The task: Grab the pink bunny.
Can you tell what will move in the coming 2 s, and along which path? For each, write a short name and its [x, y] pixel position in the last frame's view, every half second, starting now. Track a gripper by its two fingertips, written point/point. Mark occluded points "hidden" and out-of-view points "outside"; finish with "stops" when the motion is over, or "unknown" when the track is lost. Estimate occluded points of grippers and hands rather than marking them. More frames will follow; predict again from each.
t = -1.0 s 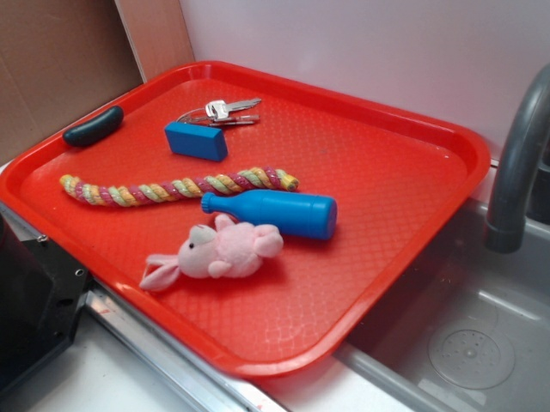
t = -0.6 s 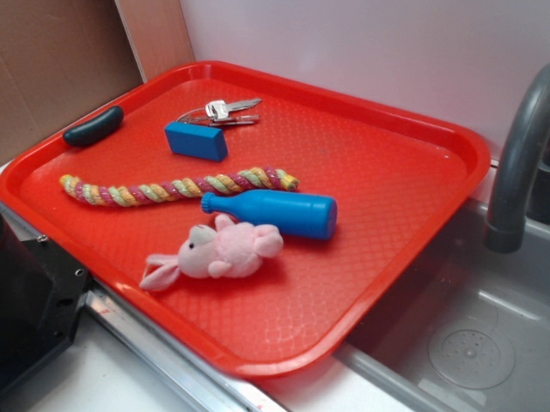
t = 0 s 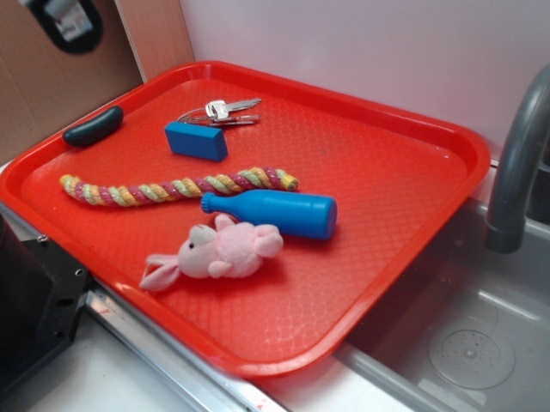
black robot gripper: [81, 48]/[9, 0] [150, 143]/[72, 83] [219, 238]/[136, 167] [221, 257]/[154, 190] [223, 277]/[172, 214]

